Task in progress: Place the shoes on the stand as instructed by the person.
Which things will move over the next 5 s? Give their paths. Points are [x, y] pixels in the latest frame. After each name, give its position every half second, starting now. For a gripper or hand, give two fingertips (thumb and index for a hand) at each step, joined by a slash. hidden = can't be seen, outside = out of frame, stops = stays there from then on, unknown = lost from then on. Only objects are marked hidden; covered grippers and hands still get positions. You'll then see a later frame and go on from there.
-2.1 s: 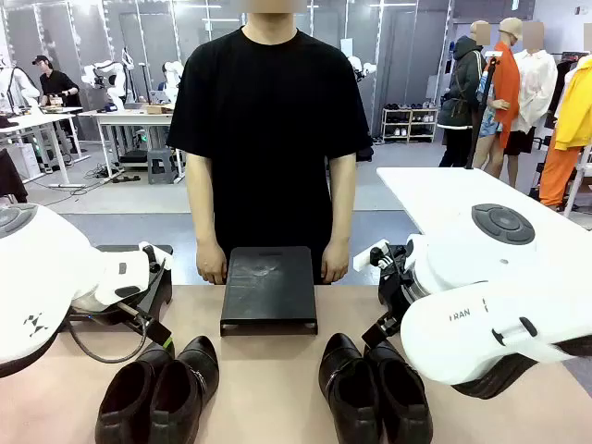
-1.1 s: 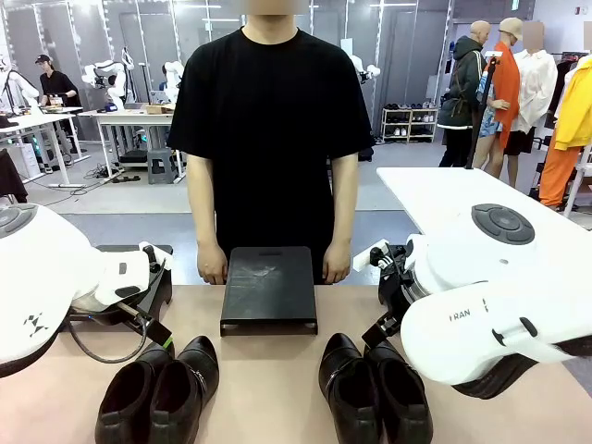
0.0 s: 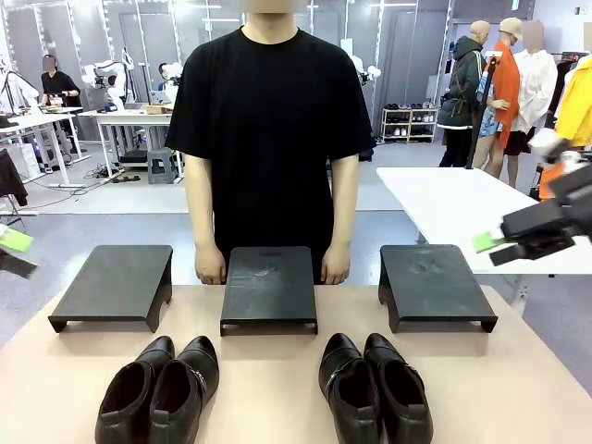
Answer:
hand on the left: [224, 277]/[218, 284] [228, 275]/[222, 283] [231, 273]/[227, 281] [250, 267]/[244, 277] [250, 268]/[244, 278] [237, 272]/[231, 282] [221, 281]/[214, 290] [217, 283]/[209, 293] [227, 280]/[220, 290] [238, 276]/[228, 285] [241, 274]/[230, 283]
hand on the right: [323, 278]/[327, 284] [330, 278]/[334, 284] [338, 277]/[341, 284] [345, 269]/[347, 275] [395, 175]/[407, 162] [406, 141]/[429, 130] [371, 186]/[399, 196] [357, 203]/[387, 222] [360, 202]/[389, 223] [368, 199]/[396, 222] [369, 197]/[397, 220]
robot's left gripper: [37, 252]/[41, 273] outside outside outside stops
robot's right gripper: [484, 262]/[465, 248] outside/[588, 248] outside outside outside outside outside outside [563, 287]/[532, 257] [485, 311]/[434, 291] [440, 351]/[388, 341]

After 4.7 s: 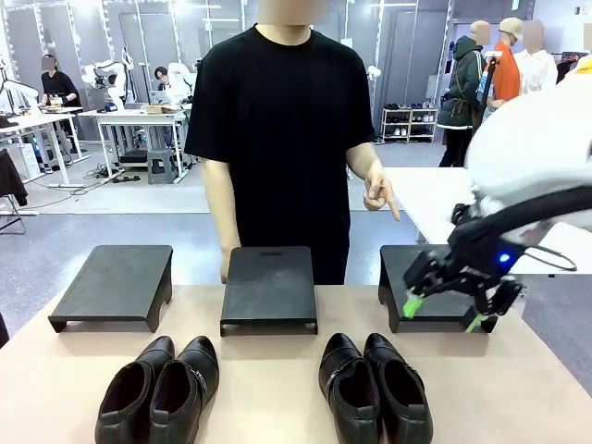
black leather shoe: [352, 391] [352, 391] [352, 391] [352, 391] [352, 391] [352, 388] [376, 341] [413, 282] [443, 241] [441, 245] [439, 253]
black leather shoe: [401, 391] [401, 391] [401, 391] [401, 391] [401, 391] [400, 388] [424, 342] [462, 283] [490, 241] [487, 244] [484, 253]
hand on the right: [371, 197]/[399, 220] [367, 198]/[396, 221] [364, 199]/[392, 221] [363, 199]/[391, 221] [363, 199]/[391, 220] [363, 199]/[393, 218] [362, 195]/[391, 213] [358, 190]/[389, 210] [354, 184]/[388, 205] [352, 183]/[387, 204] [350, 182]/[385, 203]
robot's right gripper: [462, 328]/[410, 312] [433, 367]/[381, 360] [410, 387]/[359, 384] [398, 397]/[361, 396] [385, 404]/[368, 405] [378, 399]/[374, 399] [397, 352]/[393, 352] [452, 276]/[448, 276] [475, 245]/[472, 245] [473, 248]/[469, 248] [471, 256]/[468, 256]

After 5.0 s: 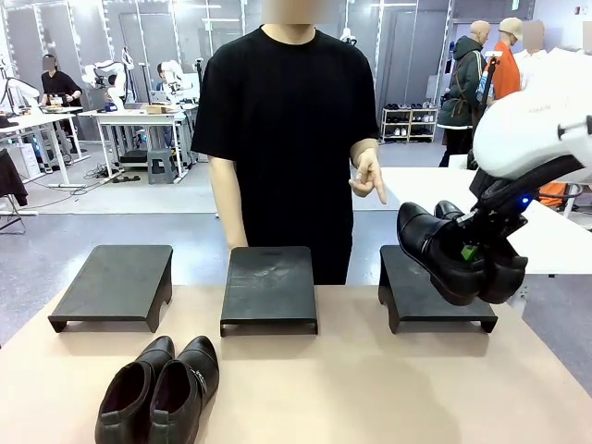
black leather shoe: [439, 253] [432, 254] [426, 255] [420, 257] [418, 261] [417, 264] [418, 268] stops
black leather shoe: [484, 253] [475, 254] [465, 256] [457, 258] [455, 261] [453, 264] [454, 268] stops
hand on the left: [247, 268]/[236, 278] [246, 267]/[235, 277] [245, 266]/[233, 276] [244, 265]/[232, 276] [244, 266]/[232, 277] [245, 266]/[234, 277] [251, 266]/[241, 277] [257, 264]/[249, 275] [265, 259]/[257, 270] [273, 253]/[265, 265] [261, 257]/[252, 268]
hand on the right: [350, 182]/[385, 203] [348, 183]/[382, 204] [346, 183]/[380, 204] [345, 184]/[378, 205] [346, 188]/[379, 210] [348, 191]/[380, 214] [351, 191]/[384, 214] [354, 197]/[385, 218] [355, 225]/[375, 240] [357, 253]/[364, 262] [349, 261]/[356, 268]
robot's right gripper: [471, 256]/[468, 256] [459, 259]/[456, 259] [450, 258]/[447, 258] [446, 265]/[444, 265] [443, 269]/[441, 269] [450, 267]/[431, 268] [454, 261]/[426, 262] [462, 260]/[425, 260] [460, 260]/[423, 260] [460, 260]/[423, 260] [464, 252]/[427, 245]

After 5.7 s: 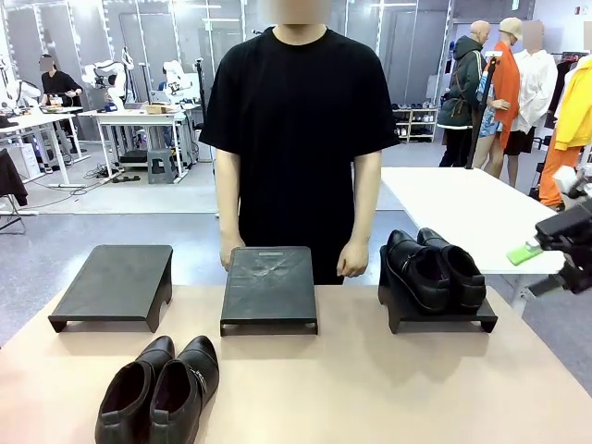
hand on the left: [244, 262]/[234, 272] [228, 267]/[225, 277] [225, 269]/[222, 277] [154, 135]/[147, 130] [164, 203]/[141, 214] [160, 225]/[138, 241] [161, 228]/[139, 243] [166, 224]/[144, 239] [172, 219]/[149, 233] [175, 219]/[152, 233] [176, 219]/[154, 232]
hand on the right: [339, 272]/[343, 276] [326, 276]/[330, 281] [322, 277]/[327, 283] [317, 280]/[322, 286] [317, 276]/[321, 283] [313, 273]/[318, 280] [313, 274]/[318, 281] [321, 277]/[326, 283] [331, 281]/[336, 286] [337, 281]/[342, 287] [339, 281]/[344, 287]
robot's left gripper: outside outside outside outside outside outside outside outside [106, 300]/[72, 325] [145, 347]/[101, 358] [161, 375]/[114, 381]
robot's right gripper: [533, 298]/[513, 265] outside outside stops

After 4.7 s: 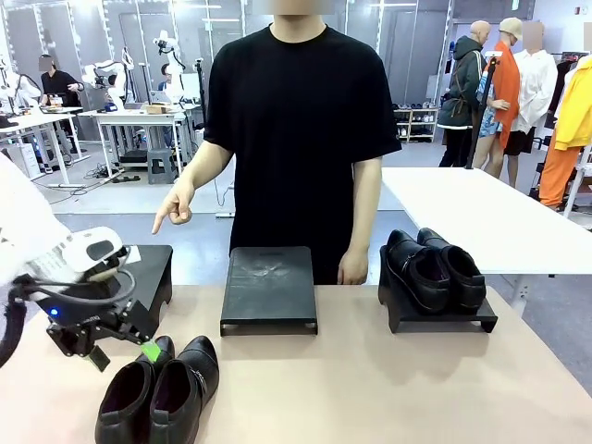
black leather shoe: [131, 394] [131, 394] [131, 394] [131, 394] [134, 392] [127, 371] [98, 326] [84, 311] [80, 315] [58, 268] [71, 268]
black leather shoe: [183, 393] [183, 393] [183, 393] [182, 393] [182, 391] [172, 369] [144, 322] [129, 307] [125, 313] [100, 265] [109, 265]
hand on the left: [176, 219]/[154, 233] [177, 218]/[154, 231] [177, 217]/[153, 230] [178, 216]/[154, 230] [178, 216]/[155, 229] [176, 214]/[153, 227] [175, 211]/[151, 224] [174, 208]/[150, 222] [173, 205]/[149, 219] stops
robot's left gripper: [155, 358]/[109, 365] [164, 385]/[116, 389] [169, 400]/[123, 400] [153, 413]/[150, 413] [155, 413]/[150, 412] [150, 381]/[146, 381] [106, 324]/[102, 324] [101, 323]/[97, 323] [92, 322]/[88, 322] [70, 276]/[67, 276] [83, 267]/[79, 267]

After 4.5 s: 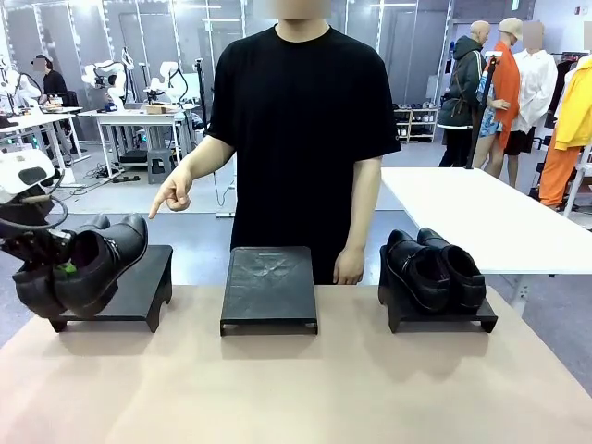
black leather shoe: [58, 268] [71, 268] [83, 267] [95, 266] stops
black leather shoe: [100, 265] [109, 265] [118, 265] [128, 265] stops
hand on the left: [174, 205]/[150, 218] [176, 204]/[153, 217] [179, 202]/[155, 216] [181, 201]/[158, 215] [179, 201]/[156, 215] [179, 201]/[154, 215] [179, 201]/[154, 215] [180, 202]/[155, 216] [184, 205]/[165, 220] [206, 228]/[195, 236] [227, 254]/[219, 260]
robot's left gripper: [70, 276]/[67, 276] [83, 267]/[79, 267] [95, 270]/[92, 270] [103, 274]/[100, 274] [111, 277]/[95, 276] [109, 273]/[89, 273] [118, 260]/[83, 259] [117, 260]/[82, 259] [117, 260]/[82, 259] [117, 260]/[82, 259] [106, 242]/[71, 245]

